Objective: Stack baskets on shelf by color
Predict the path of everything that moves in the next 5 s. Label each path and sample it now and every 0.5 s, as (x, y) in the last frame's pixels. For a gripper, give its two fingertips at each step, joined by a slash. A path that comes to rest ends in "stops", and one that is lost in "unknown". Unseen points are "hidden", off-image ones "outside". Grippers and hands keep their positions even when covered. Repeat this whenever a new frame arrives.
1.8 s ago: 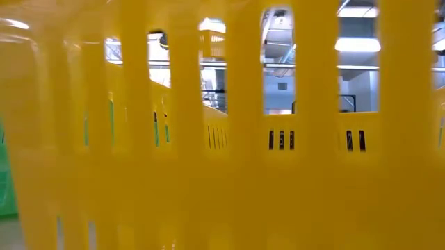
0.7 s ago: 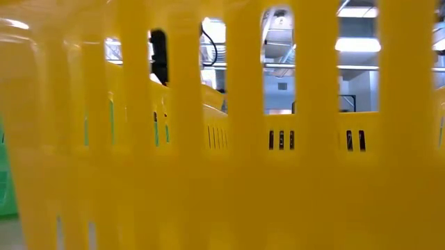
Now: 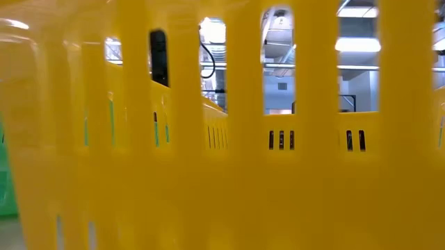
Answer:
left gripper: (170, 115)/(175, 114) (169, 118)/(180, 117) (167, 110)/(184, 108) (164, 84)/(184, 83) (161, 45)/(182, 43) outside outside outside outside outside outside
right gripper: outside outside outside outside outside (242, 63)/(272, 65) (239, 102)/(266, 105) (240, 125)/(266, 126) (242, 124)/(264, 125) (240, 109)/(258, 110) (242, 128)/(256, 129)

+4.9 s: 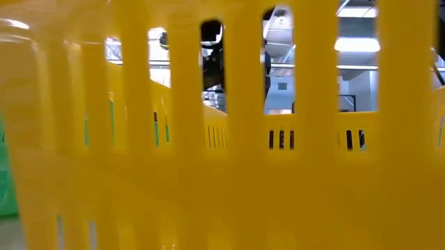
black slotted plastic basket: (261, 140) (261, 140) (258, 114) (255, 57) (263, 36) (261, 56) (259, 75) (261, 93) (263, 108) (264, 116) (266, 122)
right gripper: (240, 126)/(256, 128) (246, 131)/(255, 132) (248, 104)/(253, 104) (253, 42)/(258, 42) (262, 22)/(267, 23) (260, 45)/(265, 47) (259, 67)/(263, 69) (262, 84)/(266, 85) (265, 99)/(270, 100) (270, 107)/(277, 106) (274, 107)/(283, 105)

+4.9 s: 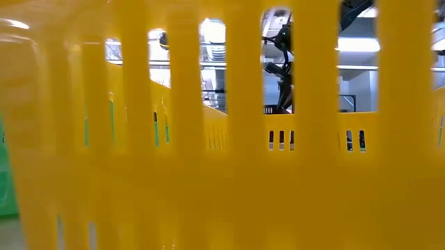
yellow slotted plastic basket: (233, 128) (233, 128) (233, 128) (233, 128) (233, 128) (233, 128) (233, 128) (229, 128) (224, 128) stops
black slotted plastic basket: hidden hidden hidden hidden hidden hidden hidden hidden (298, 17) (261, 36) (246, 59)
right gripper: (274, 114)/(282, 111) (276, 78)/(285, 82) (277, 50)/(287, 58) outside outside (381, 57)/(405, 57) (390, 99)/(409, 99) (366, 74)/(375, 74) (308, 8)/(314, 8) (268, 29)/(273, 30) (257, 54)/(261, 56)

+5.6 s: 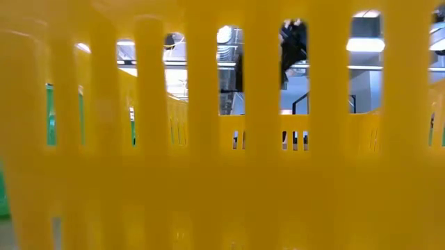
black slotted plastic basket: (258, 75) (260, 97) (260, 102) (259, 82) (260, 72) (261, 76) (255, 87) (252, 100) (255, 103) (258, 106) (259, 122)
right gripper: (271, 76)/(276, 78) (275, 98)/(280, 100) (275, 103)/(280, 105) (270, 84)/(275, 86) (268, 73)/(272, 75) (267, 75)/(271, 77) (259, 84)/(263, 86) (254, 94)/(260, 96) (254, 97)/(263, 99) (253, 100)/(265, 101) (251, 100)/(268, 102)

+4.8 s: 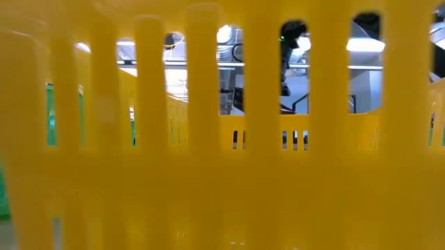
black slotted plastic basket: (259, 108) (259, 130) (259, 130) (259, 130) (259, 130) (256, 130) (256, 130) (258, 130) (261, 130) (264, 130) (265, 131)
right gripper: (252, 101)/(267, 103) (252, 93)/(270, 95) (253, 93)/(271, 95) (251, 110)/(268, 111) (249, 112)/(264, 114) (243, 125)/(254, 125) (250, 111)/(264, 111) (263, 119)/(277, 119) (267, 121)/(280, 121) (270, 123)/(282, 123) outside

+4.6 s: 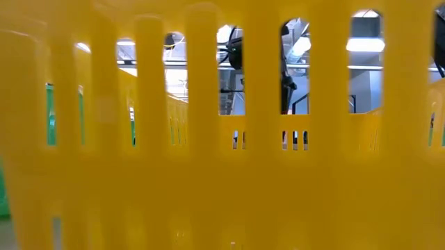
yellow slotted plastic basket: hidden hidden hidden hidden hidden hidden hidden hidden (207, 136) (216, 136) (217, 136)
left gripper: outside outside outside (131, 50)/(151, 46) (107, 77)/(122, 74) (97, 81)/(112, 78) stops
right gripper: (271, 124)/(283, 124) outside outside outside outside (203, 106)/(217, 106) (199, 109)/(213, 110) (197, 117)/(211, 119) (204, 125)/(217, 125) (206, 120)/(220, 120) (209, 124)/(223, 124)

